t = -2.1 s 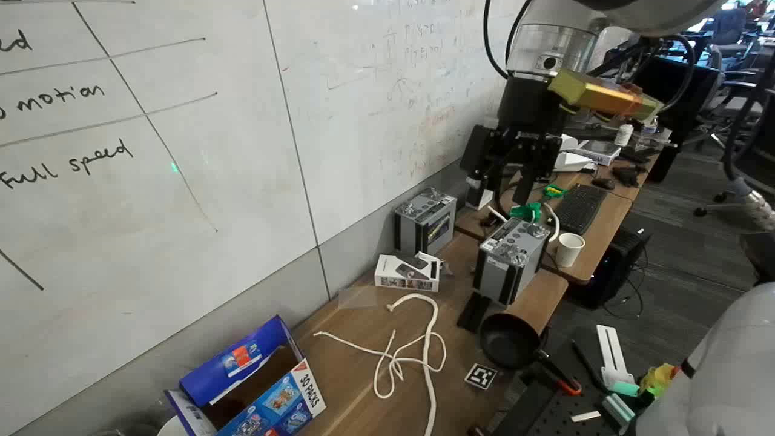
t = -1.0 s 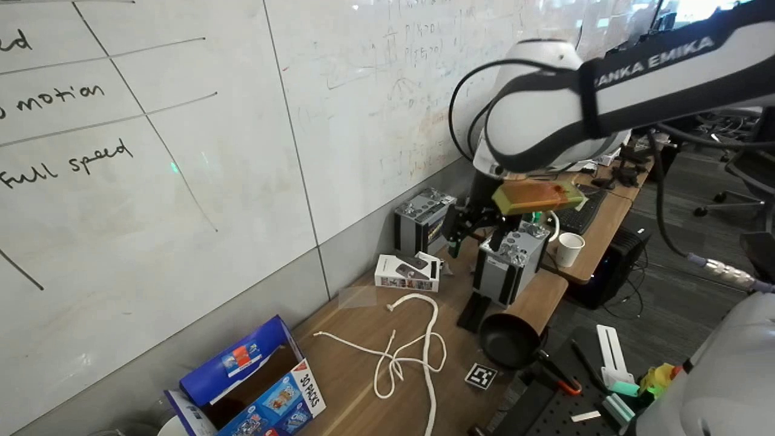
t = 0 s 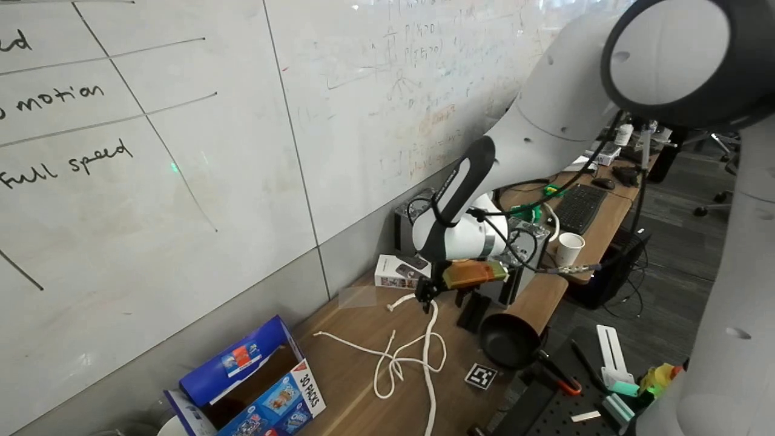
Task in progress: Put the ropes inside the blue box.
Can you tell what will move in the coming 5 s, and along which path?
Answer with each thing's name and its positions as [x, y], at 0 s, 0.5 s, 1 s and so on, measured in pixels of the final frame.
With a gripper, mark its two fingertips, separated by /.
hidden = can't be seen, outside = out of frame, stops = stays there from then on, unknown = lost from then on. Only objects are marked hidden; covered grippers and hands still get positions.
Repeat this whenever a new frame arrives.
thick white rope: [425, 354] [425, 354] [425, 354] [425, 354] [425, 354] [426, 354] [429, 356] [419, 351] [406, 346] [378, 322] [330, 289]
thin white rope: [390, 360] [390, 360] [390, 360] [390, 360] [390, 360] [390, 360] [389, 360] [388, 361] [388, 363] [383, 367] [365, 366]
gripper: [458, 304]/[428, 311] [446, 325]/[419, 333] [445, 334]/[418, 340] [446, 332]/[419, 335] [447, 335]/[419, 338] [448, 338]/[423, 340] [441, 338]/[432, 339] [437, 337]/[433, 337] [413, 309]/[410, 310] [376, 281]/[373, 282] [328, 240]/[323, 241]

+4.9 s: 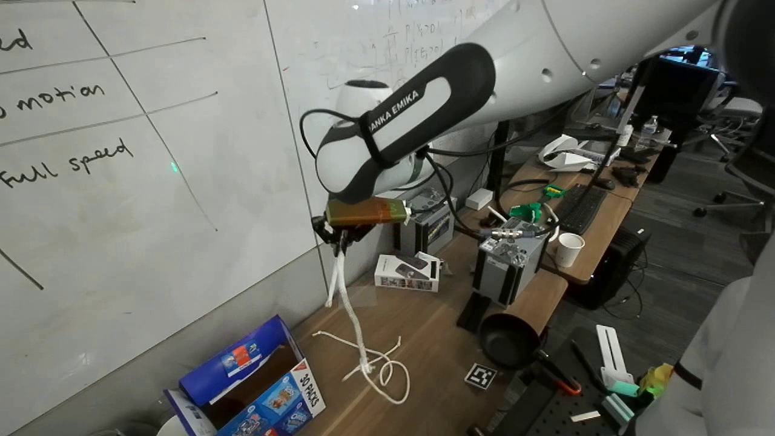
thick white rope: [345, 298] [289, 266] [241, 262] [237, 278] [233, 295] [228, 333] [224, 349] [223, 321] [235, 306] [245, 325] [248, 355]
thin white rope: [373, 366] [346, 368] [334, 391] stops
gripper: [342, 252]/[337, 253] [279, 211]/[273, 211] [233, 184]/[226, 184] [256, 188]/[250, 188] [238, 223]/[232, 223] [214, 284]/[207, 285] [209, 295]/[202, 297] [214, 260]/[207, 260] [232, 236]/[226, 235] [239, 274]/[233, 274] [242, 304]/[236, 304]

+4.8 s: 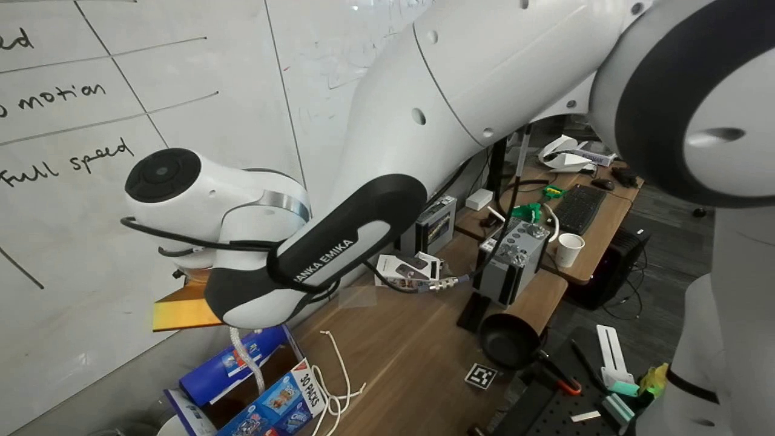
thick white rope: [247, 345] [250, 367] [250, 371] [251, 375] [272, 380] hidden hidden hidden hidden hidden hidden
gripper: [241, 294]/[235, 295] [244, 317]/[238, 318] [242, 337]/[236, 339] [243, 347]/[237, 350] [262, 334]/[237, 345] [313, 315]/[269, 337] [368, 332]/[326, 349] [385, 356]/[347, 367] [366, 379]/[328, 389] [362, 397]/[326, 405] [362, 397]/[328, 407]

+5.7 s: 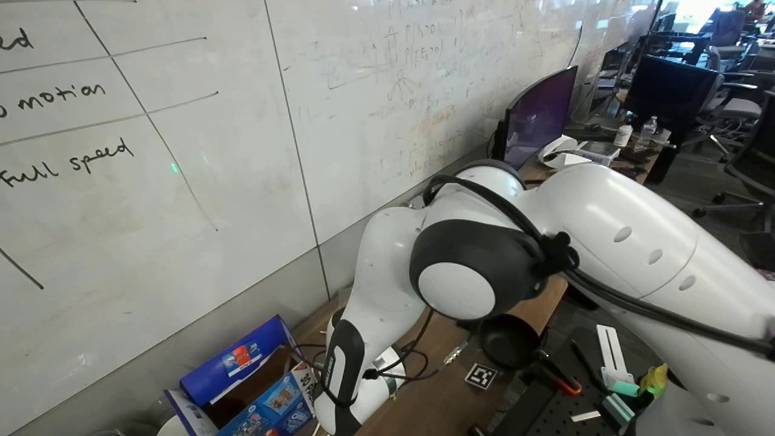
thin white rope: [334, 392] hidden hidden hidden hidden hidden hidden hidden [342, 407] [324, 372] [306, 336]
gripper: [358, 391]/[327, 404] [356, 392]/[325, 406] [353, 391]/[323, 405] [355, 388]/[325, 401] [357, 387]/[327, 400] [358, 388]/[328, 403] [353, 390]/[330, 403] [348, 391]/[341, 395] [353, 397]/[349, 399] [345, 358]/[341, 360] [316, 306]/[310, 307]

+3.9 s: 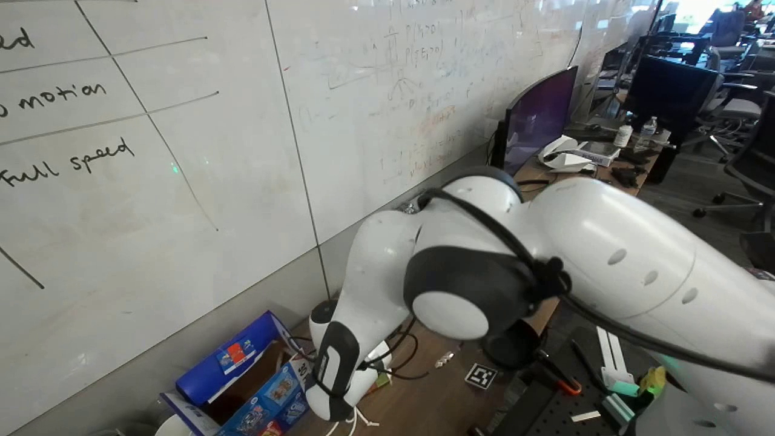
thin white rope: [344, 412] [326, 376] [308, 341] [282, 312] [246, 305] [243, 319] [234, 330] [237, 342] [245, 352] hidden hidden
gripper: [352, 399]/[348, 401] [348, 365]/[343, 367] [320, 313]/[315, 314] [279, 263]/[271, 264] [242, 258]/[234, 258] [242, 276]/[234, 276] [233, 292]/[226, 291] [235, 302]/[228, 301] [243, 306]/[222, 303] [295, 301]/[250, 304] [382, 266]/[339, 289]

